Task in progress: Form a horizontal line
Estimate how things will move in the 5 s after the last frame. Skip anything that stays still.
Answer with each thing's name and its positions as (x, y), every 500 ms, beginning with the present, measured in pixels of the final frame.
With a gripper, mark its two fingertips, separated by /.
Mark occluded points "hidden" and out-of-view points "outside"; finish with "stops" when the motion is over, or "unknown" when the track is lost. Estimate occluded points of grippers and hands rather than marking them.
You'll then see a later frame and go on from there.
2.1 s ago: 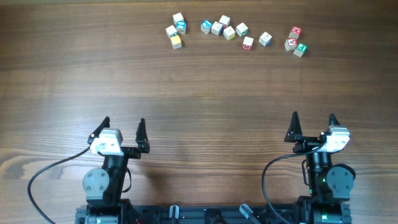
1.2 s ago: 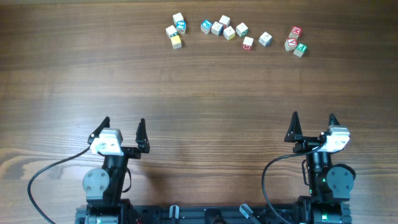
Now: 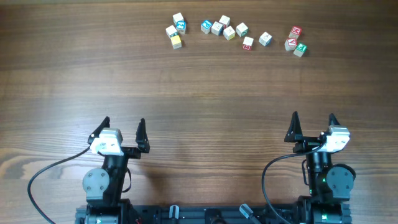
robot's left gripper: (109, 118)/(142, 120) (109, 118)/(142, 120) (109, 118)/(142, 120) (109, 118)/(142, 120) (111, 114)/(145, 118) (110, 104)/(145, 110) (116, 92)/(150, 99) (115, 50)/(149, 57) outside/(171, 6) (159, 19)/(185, 24) (157, 29)/(170, 29)

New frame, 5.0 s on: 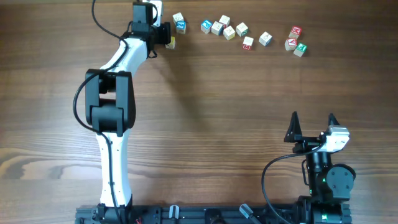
robot's left gripper: (157, 29)/(170, 29) (165, 29)/(171, 29) (171, 8)/(180, 9) (221, 57)/(229, 61) (238, 82)/(246, 85) (261, 96)/(268, 101) (281, 101)/(288, 107) (280, 101)/(291, 109) (259, 87)/(273, 95) (226, 51)/(250, 60) (205, 4)/(234, 12)

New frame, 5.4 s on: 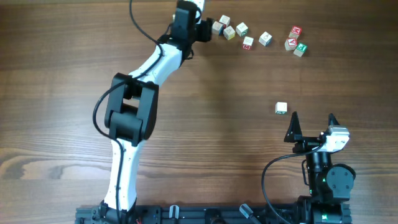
blue-topped letter block: hidden (206, 26) (206, 26) (206, 26) (206, 26) (206, 26) (207, 28) (208, 34) (210, 41) (211, 45) hidden
robot's left gripper: (195, 19)/(212, 22) (195, 23)/(212, 29) (199, 22)/(211, 27) (202, 24)/(208, 26) (200, 19)/(211, 24) (203, 19)/(213, 24) (206, 22)/(209, 23) (203, 27)/(212, 30) (203, 23)/(221, 30) (204, 40)/(222, 49) (208, 46)/(212, 48)

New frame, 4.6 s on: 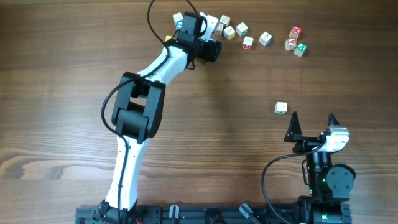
blue-topped letter block: (211, 45) hidden hidden hidden hidden hidden hidden hidden (269, 110) stops
robot's left gripper: (203, 40)/(221, 48) (207, 46)/(212, 49) (240, 69)/(246, 72) (243, 81)/(249, 83) (264, 103)/(270, 105) (263, 107)/(273, 110) (263, 105)/(271, 108) (266, 106)/(276, 108) (259, 101)/(277, 104) (217, 63)/(235, 64) (167, 56)/(185, 55)

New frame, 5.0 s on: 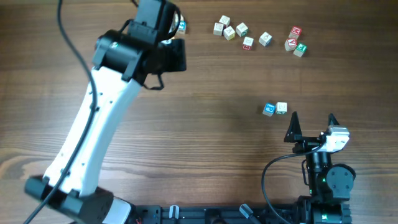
robot's left gripper: (165, 58)/(182, 57) (103, 77)/(140, 72) (79, 115)/(124, 105) (91, 133)/(132, 125) stops
robot's right gripper: (295, 113)/(328, 114) (295, 113)/(328, 114) (295, 113)/(328, 114) (295, 113)/(328, 114) (295, 113)/(328, 114) (294, 112)/(326, 113) (287, 109)/(311, 104) (272, 72)/(294, 73) (276, 35)/(299, 43) (253, 30)/(274, 39) (263, 38)/(271, 42)

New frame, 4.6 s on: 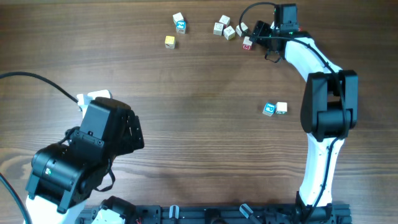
robot's left gripper: (91, 133)/(132, 125) (91, 133)/(132, 125) (91, 133)/(132, 125) (91, 133)/(132, 125) (91, 133)/(132, 125) (91, 133)/(132, 125) (91, 133)/(132, 125) (90, 133)/(131, 128) (114, 83)/(153, 77) (157, 81)/(182, 80) (155, 66)/(190, 64)
robot's right gripper: (254, 32)/(273, 41) (264, 38)/(270, 42) (309, 51)/(318, 54) (295, 96)/(303, 98) (293, 93)/(323, 100) (303, 75)/(338, 87) (302, 76)/(336, 88) (296, 85)/(327, 98) (288, 94)/(305, 111) (283, 107)/(297, 122) (276, 99)/(299, 121)

